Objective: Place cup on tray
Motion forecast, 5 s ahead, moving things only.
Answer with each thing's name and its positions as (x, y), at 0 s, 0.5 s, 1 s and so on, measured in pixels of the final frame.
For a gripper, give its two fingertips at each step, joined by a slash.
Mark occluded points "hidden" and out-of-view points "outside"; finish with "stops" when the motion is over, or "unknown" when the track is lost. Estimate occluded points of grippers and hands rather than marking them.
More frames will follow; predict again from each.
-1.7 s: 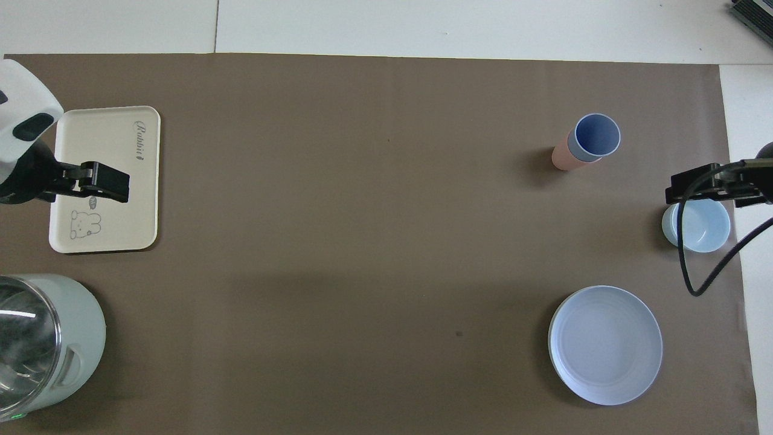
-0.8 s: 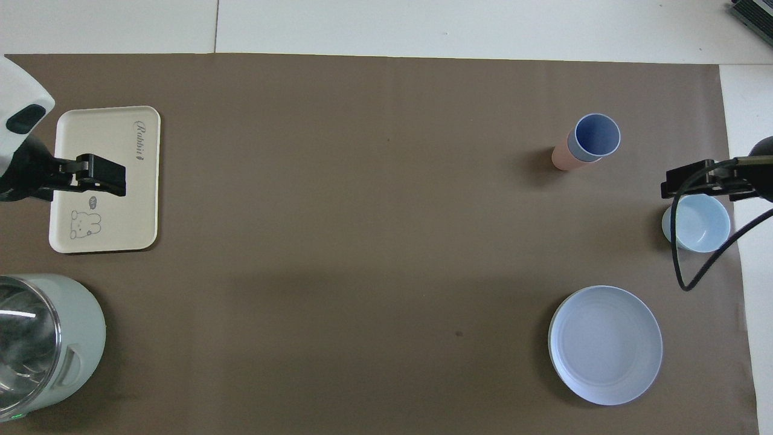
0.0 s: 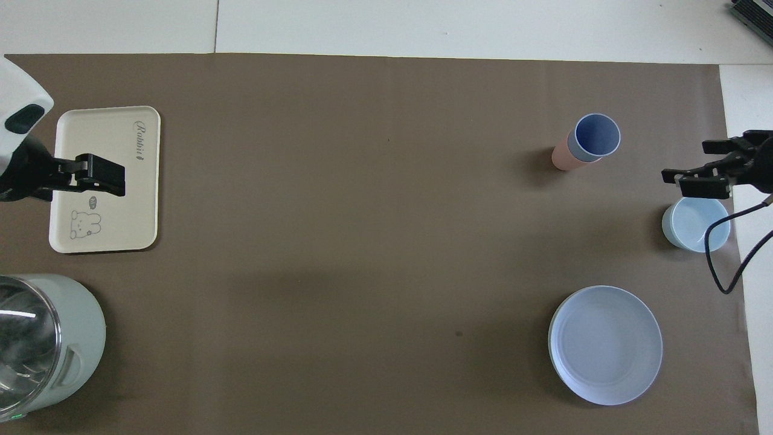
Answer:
blue cup: (588, 140) (588, 140) (588, 140) (586, 140) (585, 139) (582, 139) (582, 136) (583, 130) (561, 133) (508, 152) (481, 168)
pink cup: (580, 146) (580, 146) (580, 146) (578, 146) (576, 145) (574, 145) (574, 142) (578, 138) (563, 141) (518, 157) (494, 173)
robot's left gripper: (118, 187)/(49, 193) (118, 187)/(49, 193) (118, 187)/(50, 193) (118, 187)/(49, 193) (117, 187)/(49, 193) (117, 187)/(49, 193) (117, 187)/(49, 193) (124, 188)/(56, 193) (184, 185)/(129, 195) (311, 149)/(277, 175) (394, 134)/(371, 158)
robot's right gripper: (705, 147)/(666, 174) (650, 133)/(624, 162) (623, 137)/(599, 166) (605, 135)/(582, 165) (594, 135)/(571, 165) (583, 131)/(559, 161) (580, 132)/(558, 158) (586, 122)/(563, 152) (585, 126)/(558, 161) (531, 142)/(505, 183) (500, 160)/(476, 203)

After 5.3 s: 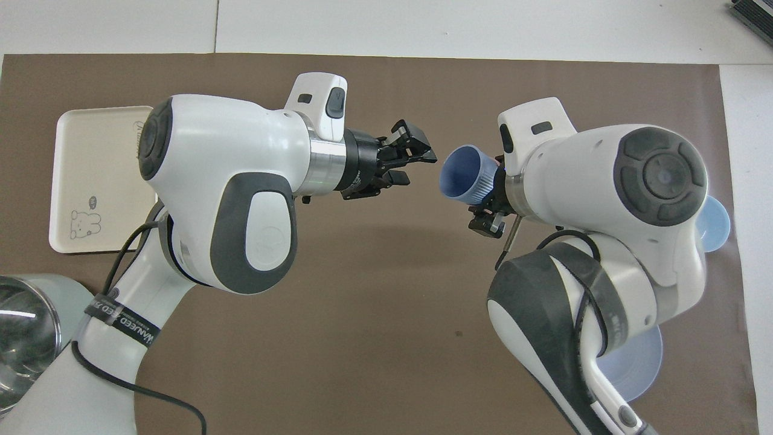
blue cup: (473, 176) (473, 176) (473, 176) (460, 165) (359, 118) (246, 103) (71, 145) (76, 165) (77, 173) stops
pink cup: (487, 181) (487, 181) (487, 181) (487, 181) (487, 181) (500, 163) (567, 109) (580, 99) (573, 112) (577, 141) (577, 145)
robot's left gripper: (430, 153)/(406, 175) (463, 182)/(440, 198) (455, 187)/(452, 190) (443, 178)/(441, 181) (321, 125)/(318, 128) (164, 116)/(161, 117) (40, 149)/(37, 150) (46, 168)/(43, 169) (51, 173)/(47, 174) (57, 160)/(24, 166) (60, 149)/(9, 152)
robot's right gripper: (500, 163)/(477, 207) (500, 162)/(477, 207) (501, 163)/(478, 208) (501, 160)/(478, 205) (500, 160)/(477, 204) (529, 126)/(500, 166) (577, 93)/(551, 123) (592, 82)/(569, 107) (583, 108)/(562, 135) (588, 126)/(568, 154) (592, 125)/(569, 158)

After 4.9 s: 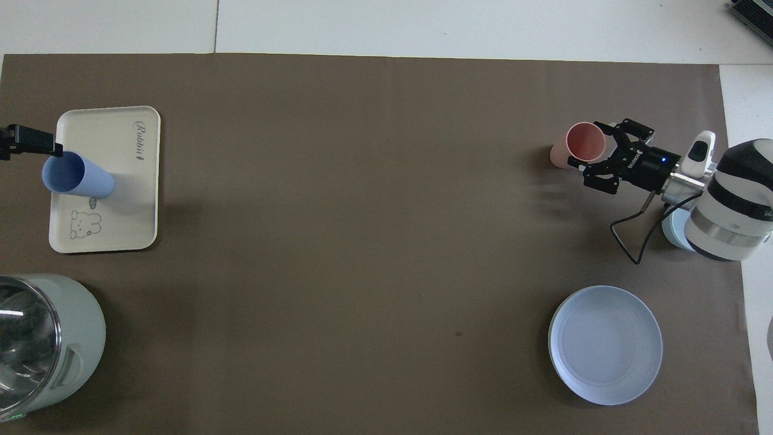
robot's left gripper: (55, 149)/(5, 153) (91, 152)/(31, 152) (120, 179)/(51, 178) (127, 199)/(59, 200) (116, 199)/(47, 201) (114, 199)/(46, 203) (113, 201)/(45, 205) stops
robot's right gripper: (592, 125)/(569, 158) (600, 117)/(575, 151) (619, 106)/(593, 139) (642, 115)/(610, 149) (671, 147)/(623, 169) (684, 175)/(623, 185) (723, 194)/(656, 196) (742, 205)/(674, 204) (749, 213)/(680, 212) (749, 214)/(680, 213) (756, 215)/(687, 213)

